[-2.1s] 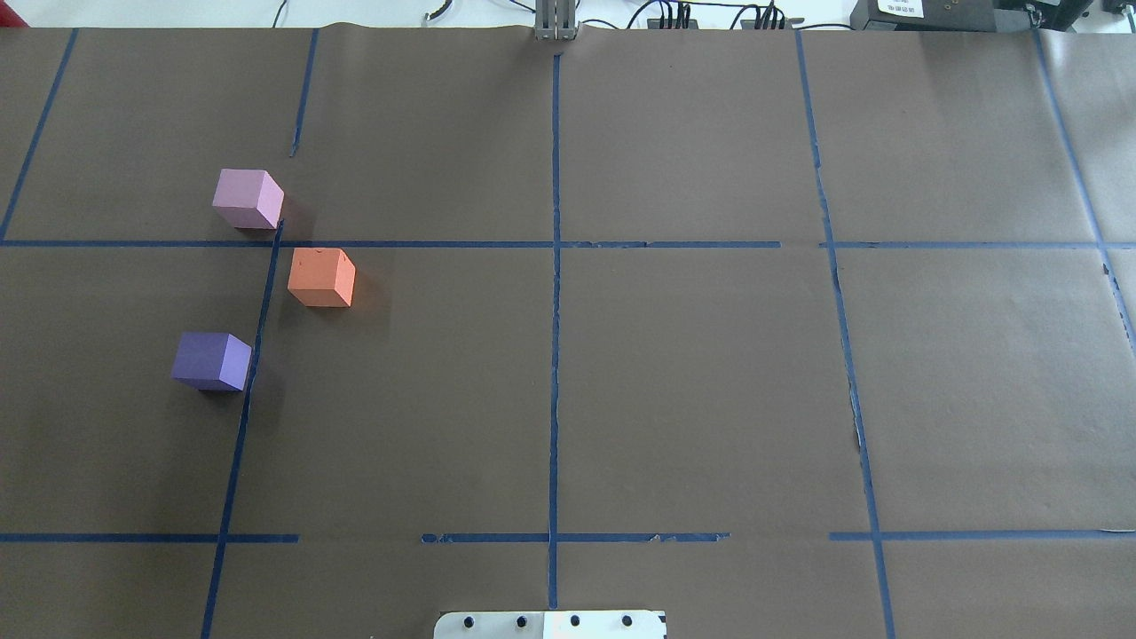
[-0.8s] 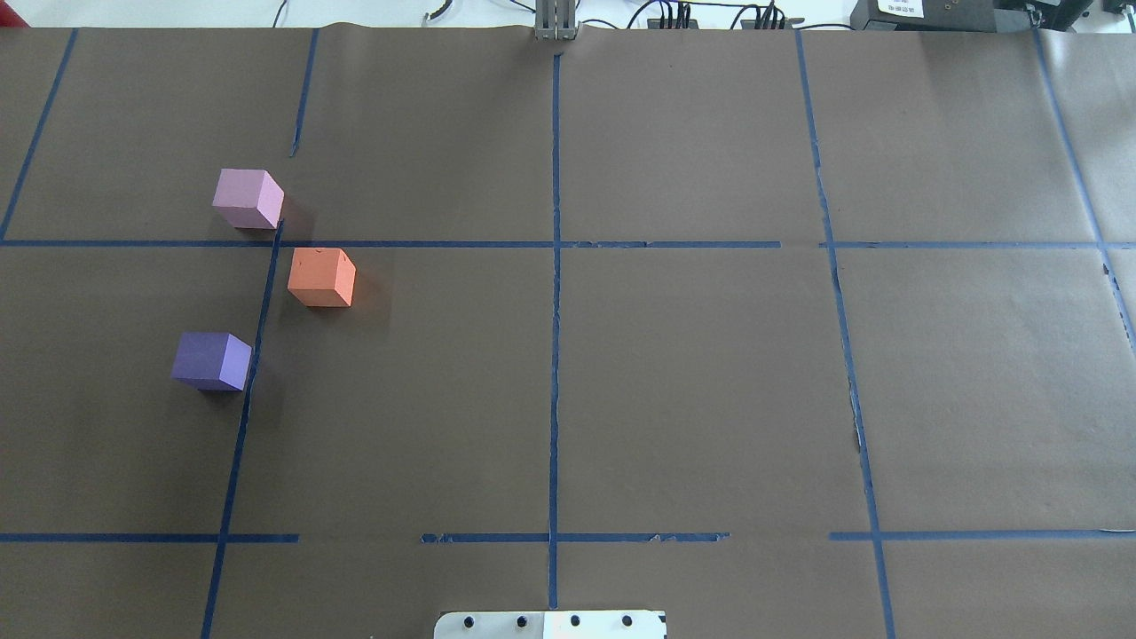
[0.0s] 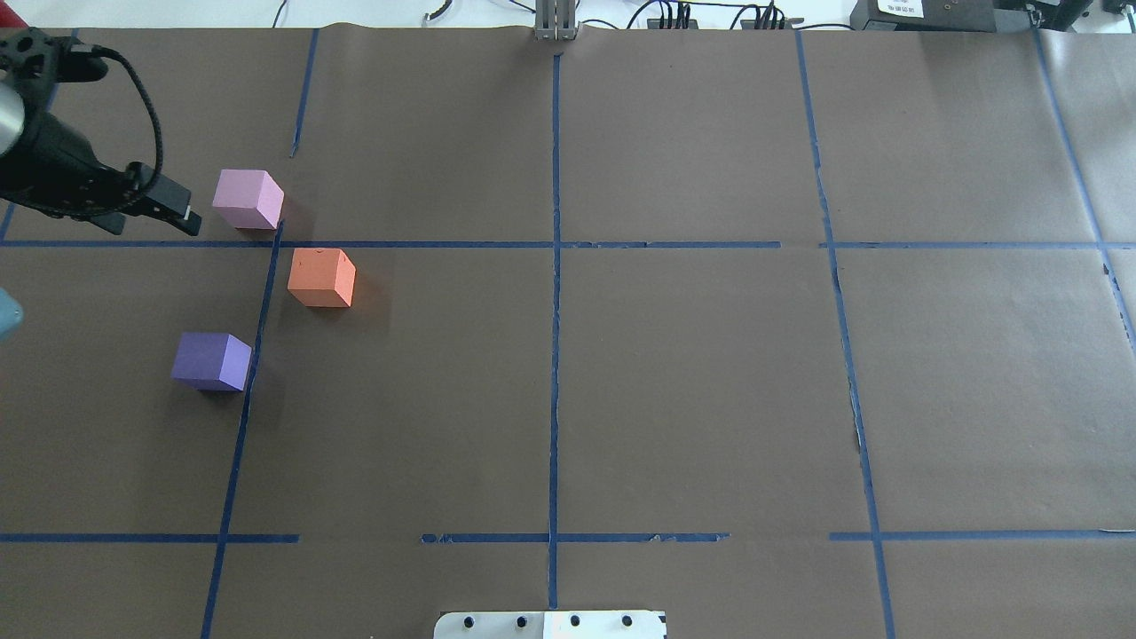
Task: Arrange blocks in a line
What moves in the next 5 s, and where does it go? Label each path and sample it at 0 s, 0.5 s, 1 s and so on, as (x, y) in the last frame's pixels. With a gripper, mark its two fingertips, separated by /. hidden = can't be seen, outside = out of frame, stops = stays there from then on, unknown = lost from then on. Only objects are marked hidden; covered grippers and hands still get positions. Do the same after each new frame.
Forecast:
orange block: (321, 277) (321, 277) (321, 277) (321, 277) (321, 277) (321, 277) (321, 277) (321, 277) (318, 271) (311, 259) (283, 231)
robot's left gripper: (112, 223)/(184, 227) (214, 247)/(279, 254) (268, 286)/(330, 291) (279, 294)/(341, 300) (284, 291)/(345, 298) (284, 286)/(345, 294) (288, 275)/(348, 282) (289, 270)/(347, 276) (302, 270)/(341, 275) (293, 252)/(330, 255) (269, 224)/(309, 226)

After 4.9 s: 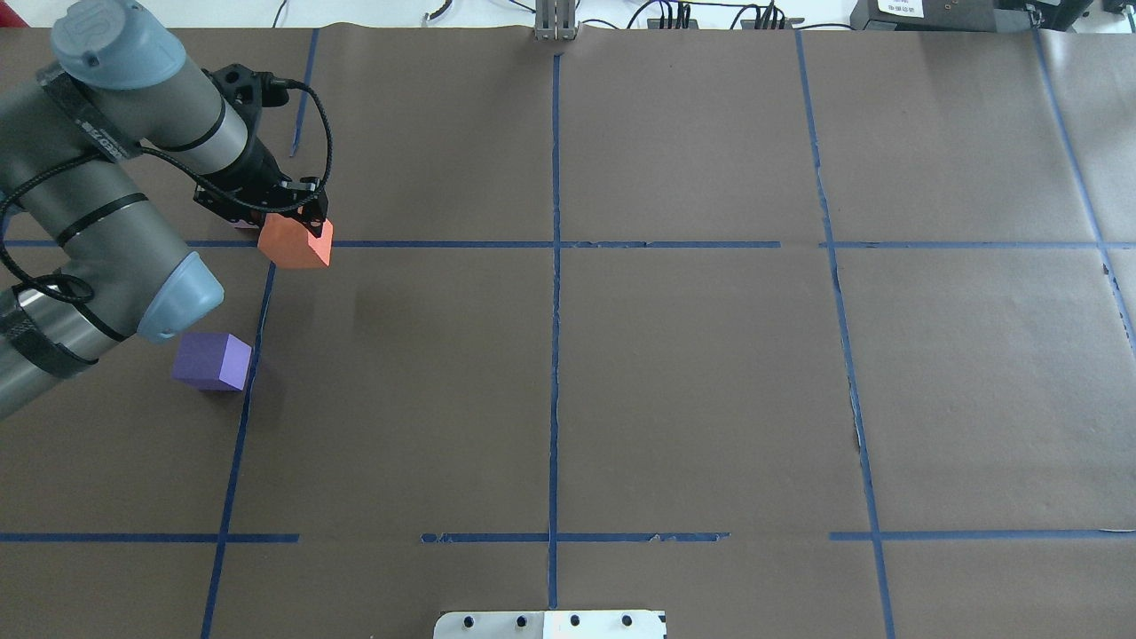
orange block: (295, 238) (247, 209) (203, 189) (179, 196) (174, 207) (183, 218) (204, 236) (216, 259) (223, 279) stops
robot's left gripper: (277, 231)/(316, 232) (232, 200)/(275, 204) (164, 171)/(207, 180) (152, 185)/(193, 193) (154, 194)/(195, 199) (159, 206)/(199, 207) (184, 228)/(223, 227) (201, 255)/(239, 256) (204, 272)/(241, 273) (205, 277)/(242, 279) (191, 272)/(253, 275)

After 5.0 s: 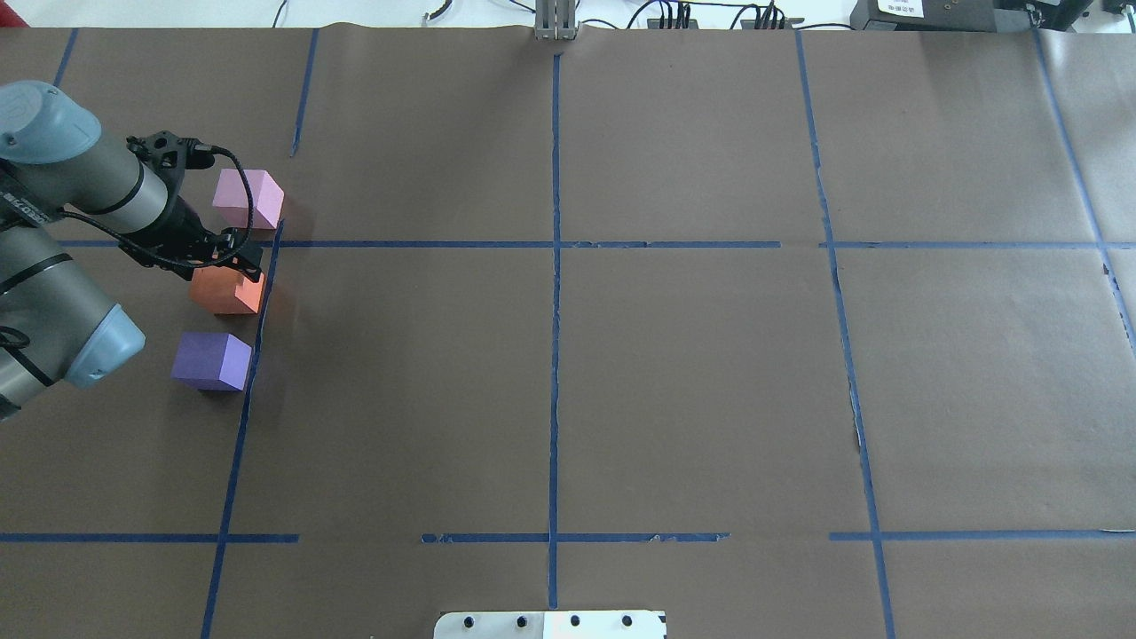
robot's left gripper: (192, 272)/(253, 275) (194, 265)/(256, 268) (123, 204)/(192, 217) outside outside outside outside outside outside outside outside

